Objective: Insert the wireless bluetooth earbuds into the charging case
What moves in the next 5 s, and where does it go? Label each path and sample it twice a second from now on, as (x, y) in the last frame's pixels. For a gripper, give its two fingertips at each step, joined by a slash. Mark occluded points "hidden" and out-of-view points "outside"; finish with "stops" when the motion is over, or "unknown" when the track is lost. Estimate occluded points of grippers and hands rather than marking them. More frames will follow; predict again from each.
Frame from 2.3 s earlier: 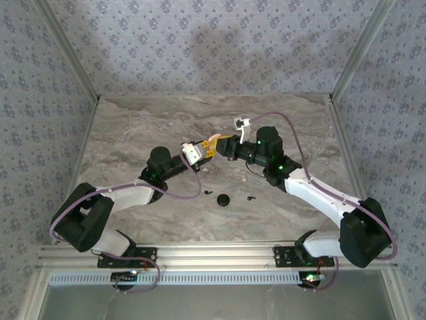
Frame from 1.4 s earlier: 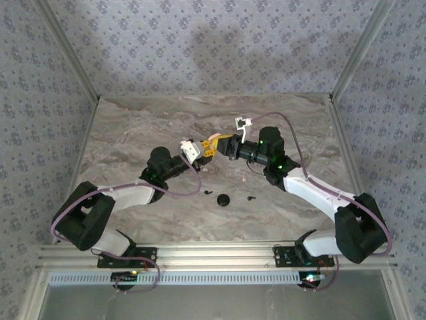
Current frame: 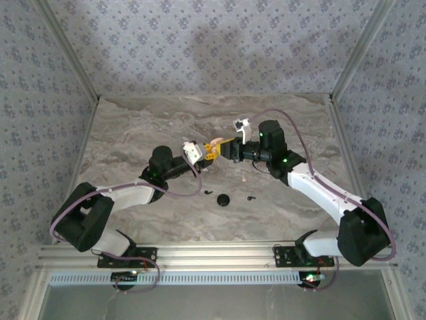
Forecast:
pink charging case: (217, 143) (218, 146) (219, 149) (219, 151) (220, 153) (220, 155) (220, 155) (221, 155) (223, 154) (223, 152) (223, 150)
robot's left gripper: (215, 149)/(217, 153) (217, 151)/(218, 155) (218, 154)/(220, 158) (219, 154)/(221, 158) (220, 156)/(221, 160) (220, 159)/(221, 163) (222, 159)/(223, 163) (221, 154)/(222, 159) (221, 152)/(222, 156) (221, 155)/(222, 159) (219, 152)/(221, 156)
robot's right gripper: (217, 147)/(219, 145) (218, 150)/(220, 147) (219, 152)/(221, 150) (221, 152)/(223, 149) (221, 154)/(223, 151) (221, 157)/(223, 153) (221, 155)/(223, 151) (220, 153)/(222, 147) (218, 150)/(221, 144) (220, 144)/(224, 139) (231, 151)/(236, 150)

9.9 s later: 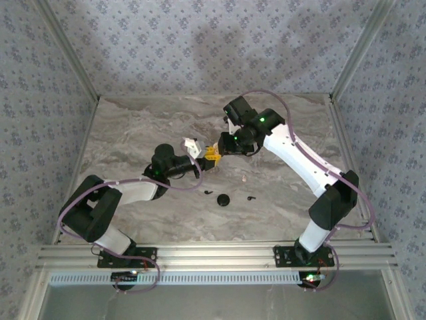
robot's right gripper: (222, 152)/(230, 152) (224, 151)/(229, 151) (226, 153)/(230, 153) (227, 153)/(229, 153) (230, 154)/(232, 154) (240, 162)/(242, 162) (258, 182)/(259, 183) (261, 190)/(263, 190) (261, 186)/(267, 186) stops

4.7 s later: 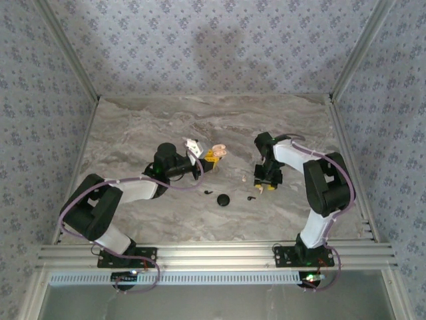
pink charging case: (219, 150) (219, 150) (219, 150) (218, 149) (220, 151) (226, 159) (226, 158) (226, 156) hidden hidden hidden
robot's left gripper: (216, 155)/(218, 158) (216, 155)/(218, 158) (216, 155)/(217, 158) (215, 154)/(217, 157) (217, 157)/(218, 160) (222, 161)/(224, 164) (225, 161)/(226, 164) (226, 158)/(227, 161) stops
robot's right gripper: (259, 186)/(268, 188) (260, 187)/(267, 188) (260, 188)/(266, 189) (260, 188)/(264, 189) (260, 181)/(264, 181) (245, 156)/(248, 156) (231, 146)/(234, 144) (228, 149)/(231, 147) (225, 150)/(229, 149) (223, 151)/(227, 150) (222, 152)/(226, 150)

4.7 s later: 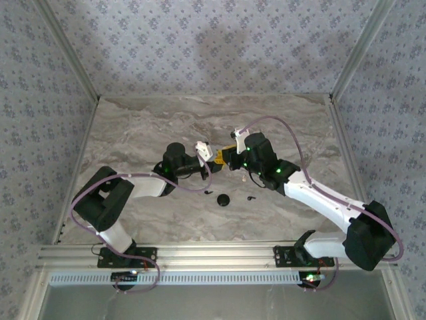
robot's left gripper: (226, 156)/(227, 160) (226, 157)/(227, 160) (226, 156)/(227, 159) (226, 154)/(227, 158) (225, 154)/(227, 158) (224, 154)/(226, 158) (221, 153)/(223, 157) stops
robot's right gripper: (223, 151)/(226, 150) (222, 152)/(227, 150) (220, 154)/(227, 151) (218, 152)/(229, 147) (225, 146)/(235, 143) (227, 149)/(234, 149) (226, 148)/(235, 150) (219, 147)/(229, 151) (216, 147)/(227, 151) (216, 151)/(227, 154) (218, 152)/(228, 155)

